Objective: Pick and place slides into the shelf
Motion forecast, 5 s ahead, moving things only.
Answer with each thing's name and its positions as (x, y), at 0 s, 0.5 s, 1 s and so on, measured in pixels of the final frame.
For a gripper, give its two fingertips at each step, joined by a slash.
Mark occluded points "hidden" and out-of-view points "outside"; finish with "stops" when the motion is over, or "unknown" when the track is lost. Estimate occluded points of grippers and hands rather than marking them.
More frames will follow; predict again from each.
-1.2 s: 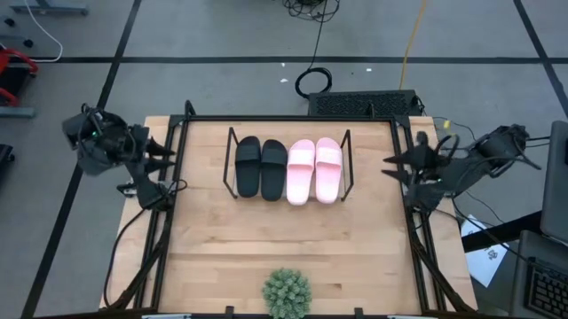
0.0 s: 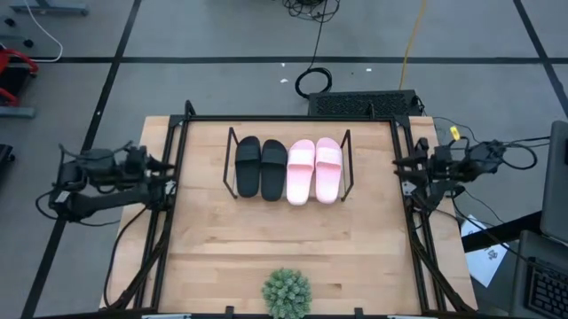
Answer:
robot's left gripper: (177, 168)/(178, 178) (198, 175)/(196, 185) (215, 182)/(211, 191) (217, 184)/(215, 195) (212, 177)/(211, 188) (221, 185)/(219, 195) stops
robot's right gripper: (393, 172)/(391, 163) (383, 179)/(382, 171) (375, 185)/(374, 178) (366, 191)/(366, 183) (363, 183)/(364, 175) (359, 189)/(359, 182) (357, 195)/(357, 187) stops

